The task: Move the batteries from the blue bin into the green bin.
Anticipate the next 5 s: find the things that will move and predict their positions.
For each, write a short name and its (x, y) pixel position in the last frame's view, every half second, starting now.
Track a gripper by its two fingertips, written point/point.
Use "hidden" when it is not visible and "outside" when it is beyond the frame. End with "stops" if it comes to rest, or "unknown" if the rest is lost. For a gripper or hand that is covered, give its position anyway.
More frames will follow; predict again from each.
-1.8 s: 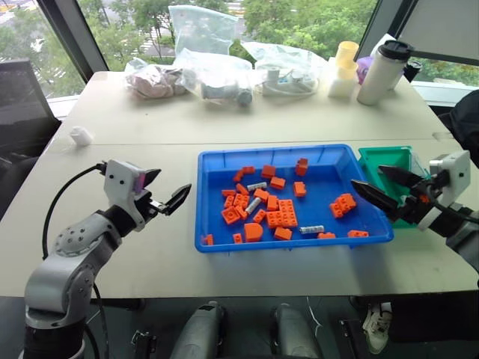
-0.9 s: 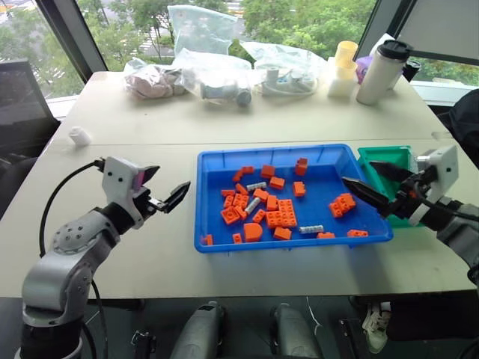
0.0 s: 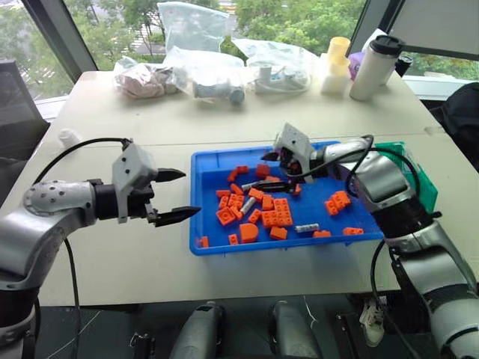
silver battery: (251, 185) hidden hidden (256, 189) (256, 188) hidden hidden (352, 120) (400, 166) (378, 180) hidden
left gripper: (186, 174)/(201, 209) (186, 175)/(203, 209) (187, 175)/(205, 208) (189, 174)/(206, 208) (192, 173)/(209, 207) (194, 173)/(212, 206) (209, 157)/(227, 191) (235, 143)/(252, 176) (259, 156)/(269, 190) (225, 162)/(234, 197) (203, 190)/(211, 228)
right gripper: (260, 158)/(251, 185) (251, 171)/(252, 189) (243, 184)/(251, 193) (244, 169)/(243, 183) (253, 172)/(246, 190) (252, 181)/(248, 194) (278, 150)/(276, 156) (351, 119)/(347, 123) (398, 156)/(395, 160) (353, 123)/(327, 150) (266, 169)/(263, 199)

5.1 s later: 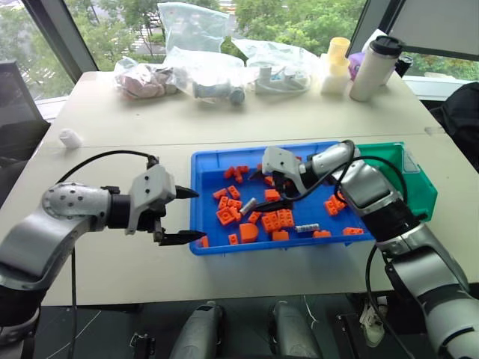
silver battery: (249, 206) (244, 204) (239, 202) (236, 200) (236, 200) (234, 203) (329, 123) (393, 165) (382, 184) hidden hidden
left gripper: (199, 195)/(207, 234) (199, 195)/(206, 234) (198, 196)/(206, 235) (197, 194)/(206, 232) (195, 194)/(204, 230) (195, 194)/(204, 230) (232, 145)/(246, 178) (258, 155)/(266, 189) (242, 165)/(247, 202) (232, 185)/(234, 224) (230, 188)/(231, 228)
right gripper: (249, 178)/(251, 209) (248, 189)/(250, 211) (247, 200)/(250, 214) (244, 197)/(247, 217) (237, 182)/(234, 204) (238, 199)/(239, 206) (331, 126)/(327, 131) (398, 162)/(395, 165) (365, 138)/(341, 165) (313, 189)/(313, 220) (302, 206)/(306, 225)

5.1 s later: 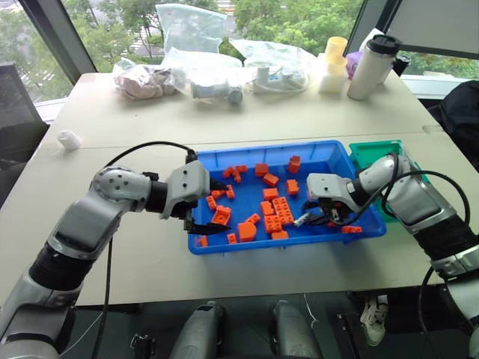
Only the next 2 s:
silver battery: (303, 219) (302, 191) (350, 160) (391, 166) (408, 168)
long orange brick: (283, 211) (269, 187) stops
left gripper: (230, 188)/(231, 228) (239, 176)/(245, 215) (247, 154)/(256, 190) (245, 146)/(254, 180) (228, 138)/(242, 172)
right gripper: (302, 208)/(305, 223) (309, 188)/(306, 196) (357, 147)/(342, 156) (398, 136)/(368, 147) (413, 129)/(378, 144)

